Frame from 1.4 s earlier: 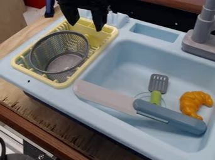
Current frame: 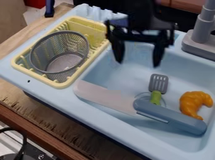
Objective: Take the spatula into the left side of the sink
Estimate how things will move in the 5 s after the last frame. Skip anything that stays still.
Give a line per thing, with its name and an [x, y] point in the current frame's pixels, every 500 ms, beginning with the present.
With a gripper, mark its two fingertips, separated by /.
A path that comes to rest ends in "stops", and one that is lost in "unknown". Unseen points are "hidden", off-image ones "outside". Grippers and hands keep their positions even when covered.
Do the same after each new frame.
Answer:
grey spatula with green handle: [157, 93] [157, 93] [157, 93] [157, 93] [158, 93] [148, 81] [147, 62] [133, 39] [101, 30] [71, 32] [62, 52]
black robot gripper: [120, 63]/[156, 67] [124, 80]/[159, 83] [131, 97]/[165, 99] [135, 98]/[167, 102] [150, 102]/[165, 103] [139, 91]/[154, 92] [139, 72]/[156, 72] [125, 51]/[142, 50] [91, 35]/[109, 38] [59, 35]/[77, 39] [50, 56]/[67, 60]

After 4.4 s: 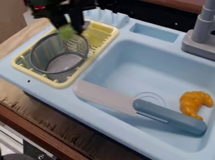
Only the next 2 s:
grey spatula with green handle: [73, 28] [64, 48] [63, 65] stops
black robot gripper: [61, 30]/[80, 34] [52, 52]/[69, 56] [53, 63]/[71, 64] [51, 54]/[76, 55] [49, 48]/[80, 50]

